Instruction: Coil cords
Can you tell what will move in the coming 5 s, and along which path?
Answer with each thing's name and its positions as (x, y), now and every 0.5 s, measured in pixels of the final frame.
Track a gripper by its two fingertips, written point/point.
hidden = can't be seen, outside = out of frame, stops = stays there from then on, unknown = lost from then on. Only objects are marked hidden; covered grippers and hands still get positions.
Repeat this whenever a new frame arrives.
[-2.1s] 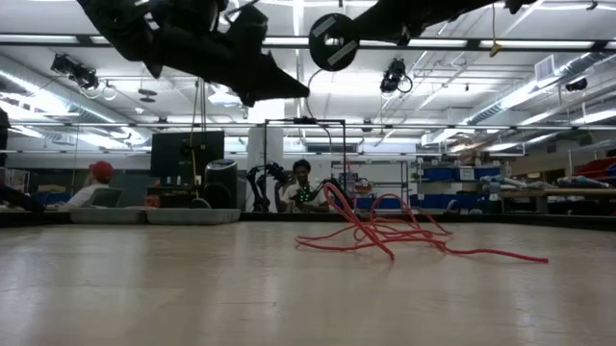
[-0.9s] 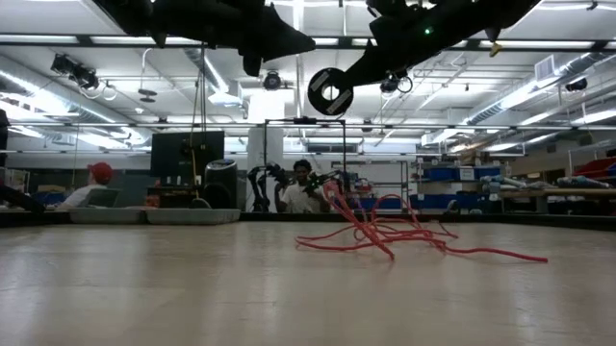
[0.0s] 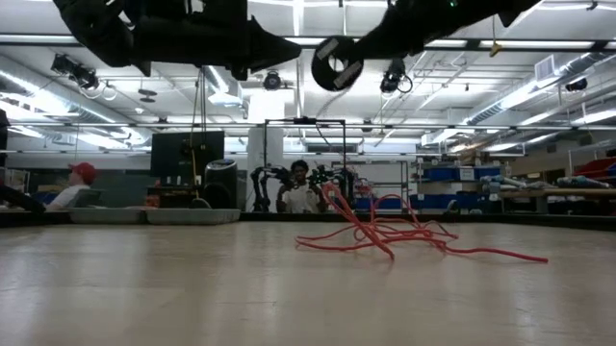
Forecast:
black spool: (337, 63) (328, 43) (325, 46) (325, 62) (318, 33) (316, 33) (317, 37) (314, 43) (310, 42) (308, 37) (307, 37)
robot's right gripper: (345, 56)/(345, 56) (338, 36)/(338, 36) (326, 41)/(326, 41) (334, 55)/(334, 55) (327, 26)/(327, 26) (324, 26)/(324, 27) (328, 34)/(328, 37) (353, 36)/(353, 37) (339, 71)/(339, 67) (338, 78)/(336, 73) (337, 90)/(338, 86)

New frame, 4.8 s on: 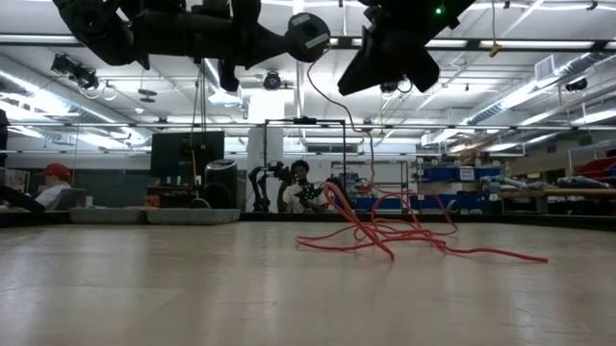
black spool: (307, 37) (306, 37) (306, 33) (306, 33) (305, 33) (299, 30) (307, 12) (310, 12) (315, 11) (325, 7) (336, 3)
robot's left gripper: (292, 45)/(292, 45) (291, 44)/(291, 44) (291, 41)/(291, 41) (291, 41)/(291, 41) (291, 42)/(291, 42) (285, 43)/(285, 43) (293, 19)/(293, 19) (298, 17)/(298, 17) (298, 14)/(298, 14) (315, 6)/(315, 6) (320, 3)/(320, 3)
robot's right gripper: (341, 92)/(340, 87) (335, 107)/(337, 106) (334, 115)/(335, 114) (328, 108)/(328, 108) (317, 95)/(317, 95) (313, 102)/(313, 102) (327, 112)/(327, 114) (376, 55)/(378, 58) outside outside outside

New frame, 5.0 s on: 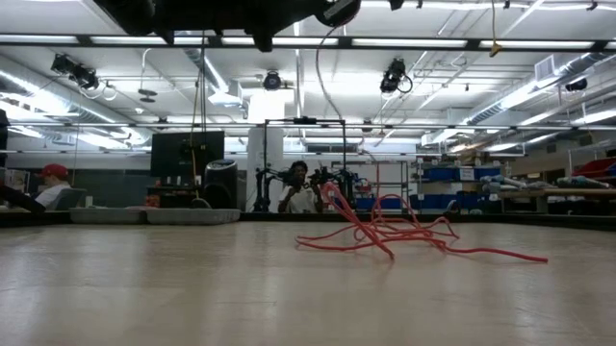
black spool: (336, 3) (341, 4) (346, 5) (343, 3) (340, 1) (336, 2) (338, 4) (347, 32) (329, 63) (315, 58) (314, 49)
robot's left gripper: (320, 3)/(320, 3) (319, 11)/(321, 1) (299, 20)/(300, 10) (315, 40)/(313, 26) (337, 62)/(337, 49) (338, 56)/(338, 55) (323, 83)/(323, 83) (308, 55)/(308, 55) (311, 40)/(312, 40) (315, 38)/(315, 38) (318, 51)/(321, 44)
robot's right gripper: outside (335, 2)/(335, 2) outside outside outside outside outside (352, 23)/(352, 23) (330, 55)/(330, 55) (316, 40)/(316, 40) (315, 29)/(315, 29)

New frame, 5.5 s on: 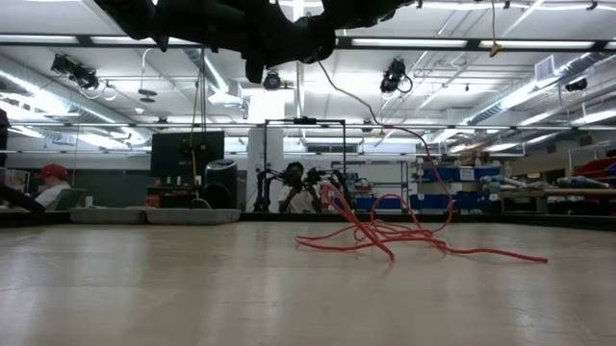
black spool: (313, 39) (312, 32) (310, 23) (321, 46) (336, 69) (341, 71) (345, 72) (340, 66) (336, 60) (340, 38) (353, 21)
robot's left gripper: (318, 52)/(321, 45) (320, 48)/(320, 48) (323, 75)/(323, 75) (308, 84)/(308, 84) (317, 59)/(318, 59) (313, 65)/(318, 63) (313, 67)/(317, 65) (320, 60)/(321, 60) (320, 60)/(320, 60) (324, 49)/(324, 49) (334, 25)/(334, 25)
robot's right gripper: (316, 26)/(316, 26) (316, 21)/(316, 21) (316, 9)/(316, 9) (323, 30)/(323, 30) (333, 52)/(333, 52) (338, 54)/(338, 54) (341, 54)/(341, 54) (332, 51)/(332, 51) (328, 45)/(328, 46) (366, 13)/(368, 17) (380, 79)/(383, 79)

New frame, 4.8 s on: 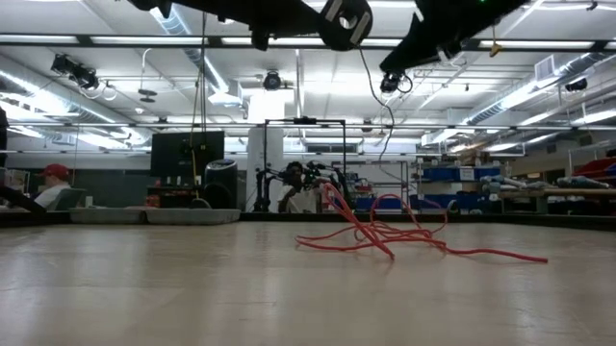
black spool: (345, 23) (362, 16) (366, 7) (361, 0) hidden (341, 5) (342, 26) (344, 23) (346, 16) (346, 8) (345, 2)
robot's left gripper: (329, 27)/(329, 27) (349, 22)/(349, 22) (351, 13)/(351, 13) outside outside outside (329, 33)/(329, 33) (332, 32)/(332, 32) (332, 30)/(332, 30) (336, 10)/(336, 10) (336, 6)/(336, 6)
robot's right gripper: (381, 67)/(384, 68) (386, 93)/(389, 92) (387, 87)/(389, 86) (395, 46)/(395, 48) (397, 59)/(397, 62) (401, 82)/(401, 82) (393, 63)/(394, 62) (371, 74)/(371, 69) (378, 69)/(380, 63) (377, 95)/(379, 90) (377, 95)/(378, 92)

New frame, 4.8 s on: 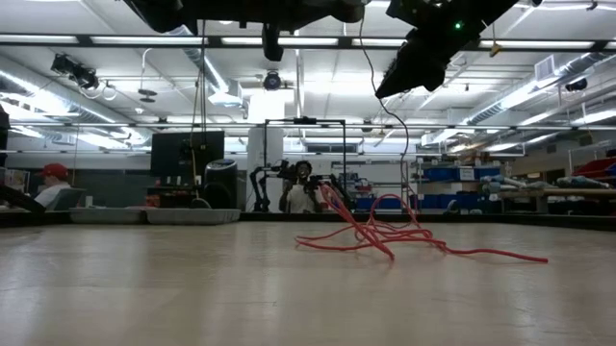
black spool: (345, 3) (345, 1) (345, 1) (346, 2) (346, 2) (346, 2) (349, 5) (352, 8) (354, 21) (353, 35) (352, 45)
robot's left gripper: (336, 7)/(336, 7) (337, 2)/(337, 2) (337, 2)/(337, 2) (337, 4)/(337, 4) (337, 4)/(337, 4) (337, 4)/(337, 4) (337, 4)/(337, 4) (343, 20)/(343, 20) (339, 24)/(339, 24) (340, 46)/(340, 46) (338, 54)/(338, 54)
robot's right gripper: (377, 95)/(379, 92) (376, 97)/(377, 96) (379, 107)/(380, 105) (378, 106)/(381, 105) (371, 107)/(375, 107) (372, 101)/(375, 101) (368, 92)/(369, 92) (367, 86)/(367, 86) (361, 119)/(361, 119) (336, 84)/(336, 84) (331, 83)/(331, 83)

